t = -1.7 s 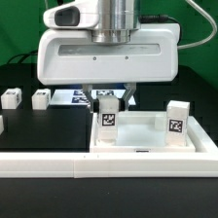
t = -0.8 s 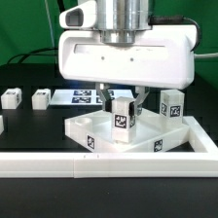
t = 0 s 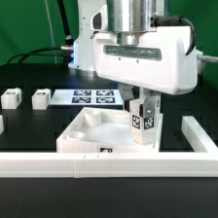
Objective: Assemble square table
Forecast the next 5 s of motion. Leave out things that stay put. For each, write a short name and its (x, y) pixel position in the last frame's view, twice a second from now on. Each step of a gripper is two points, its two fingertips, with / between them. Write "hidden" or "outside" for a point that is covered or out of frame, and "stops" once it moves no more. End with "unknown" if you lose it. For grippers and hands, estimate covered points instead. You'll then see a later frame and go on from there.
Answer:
white square tabletop: (112, 134) (112, 134) (112, 134) (112, 134) (112, 134) (112, 134) (113, 136) (117, 138) (125, 138) (129, 138) (129, 138)
white table leg with tags: (143, 122) (144, 123) (144, 123) (144, 123) (144, 123) (145, 123) (149, 123) (152, 123) (160, 123) (166, 123) (167, 123)
white table leg with tags: (150, 103) (150, 103) (150, 103) (150, 103) (150, 103) (150, 103) (147, 103) (145, 103) (148, 103) stops
gripper: (132, 111)/(144, 115) (128, 110)/(161, 116) (130, 112)/(172, 114) (129, 113)/(171, 112) (126, 115)/(164, 111) (137, 114)/(155, 112) (138, 114)/(157, 113) (143, 113)/(161, 114) (153, 112)/(167, 115) (156, 111)/(171, 115) (148, 111)/(187, 115)

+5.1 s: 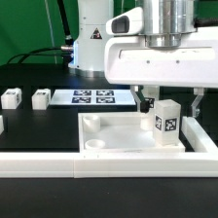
white square tabletop: (129, 138) (129, 138) (129, 138) (129, 138) (132, 138) (139, 138) (144, 138) (143, 137) (140, 136) stops
white table leg with tags: (167, 123) (167, 123) (167, 123) (168, 124) (171, 124) (176, 123) (180, 123) stops
white table leg with tags: (150, 103) (150, 103) (150, 103) (150, 103) (153, 103) (159, 103) (164, 103) (162, 102) (160, 102) stops
gripper: (148, 112)/(188, 114) (149, 114)/(191, 112) (149, 115)/(188, 111) (160, 114)/(177, 112) (162, 113)/(181, 113) (166, 113)/(184, 114) (175, 111)/(189, 114) (170, 111)/(194, 114) (161, 113)/(202, 114) (163, 114)/(204, 113) (163, 116)/(201, 112)

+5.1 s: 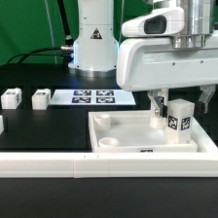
white square tabletop: (140, 136) (140, 136) (142, 136) (147, 135) (148, 135) (147, 135) (147, 135) (147, 135) (147, 135) (147, 134) (145, 134)
white table leg with tags: (179, 122) (180, 123) (180, 123) (182, 122) (183, 122) (184, 123) (184, 123) (184, 123) (184, 123) (183, 123) (182, 123)
white table leg with tags: (159, 102) (159, 102) (162, 102) (168, 102) (170, 102) stops
gripper: (163, 116)/(200, 112) (173, 115)/(189, 113) (172, 114)/(190, 114) (176, 113)/(194, 114) (179, 112)/(193, 115) (172, 111)/(200, 116) (167, 112)/(208, 114) (165, 114)/(205, 112) (165, 115)/(201, 112) (168, 115)/(195, 112) (174, 115)/(189, 113)

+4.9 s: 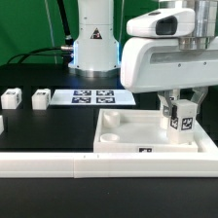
white square tabletop: (145, 134) (145, 134) (140, 133) (137, 132) stops
white table leg with tags: (182, 123) (180, 123) (173, 123) (168, 123) stops
gripper: (174, 115)/(189, 113) (172, 114)/(190, 114) (166, 114)/(184, 116) (161, 112)/(184, 115) (149, 91)/(191, 94) (138, 85)/(179, 87) (116, 90)/(157, 91) (95, 100)/(134, 101) (87, 103)/(126, 105) (78, 114)/(114, 117) (75, 116)/(111, 119)

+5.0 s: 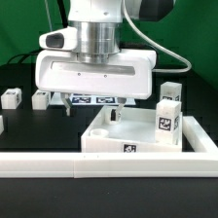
white square tabletop: (137, 132) (137, 132) (136, 132) (134, 132) (134, 131) (134, 130) (132, 128) (127, 124) (122, 120) (115, 119) (112, 119)
white table leg with tags: (168, 123) (168, 123) (167, 123) (165, 122) (166, 120) (168, 118) (168, 115) (166, 108) (163, 101) (154, 97) (147, 94)
white table leg with tags: (170, 103) (170, 103) (169, 102) (167, 102) (164, 100) (161, 99) (155, 97) (141, 92) (130, 89) hidden hidden
gripper: (75, 116)/(111, 119) (70, 120)/(103, 123) (75, 124)/(109, 127) (90, 126)/(94, 126) (90, 126)/(93, 126) (90, 126)/(93, 126) (89, 126)/(92, 126) (88, 126)/(91, 125) (89, 126)/(91, 125) (95, 130)/(97, 129) (96, 130)/(97, 129)

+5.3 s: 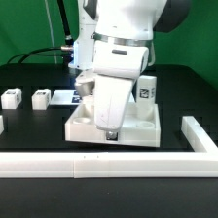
white square tabletop: (115, 122) (119, 125) (127, 128) (136, 130) (144, 133) (146, 134) stops
white table leg with tags: (146, 93) (151, 95) hidden hidden hidden hidden hidden (169, 101) stops
white table leg with tags: (90, 91) (95, 93) (100, 95) (105, 97) (109, 99) (111, 100) stops
gripper: (110, 134)/(110, 133) (116, 139)/(116, 137) (134, 145)/(134, 143) (137, 147)/(137, 146) (148, 148)/(147, 146) (147, 150)/(145, 144) (143, 144)/(140, 125) (113, 101)/(116, 88) (94, 95)/(105, 83) (73, 96)/(101, 90) (29, 96)/(65, 94)

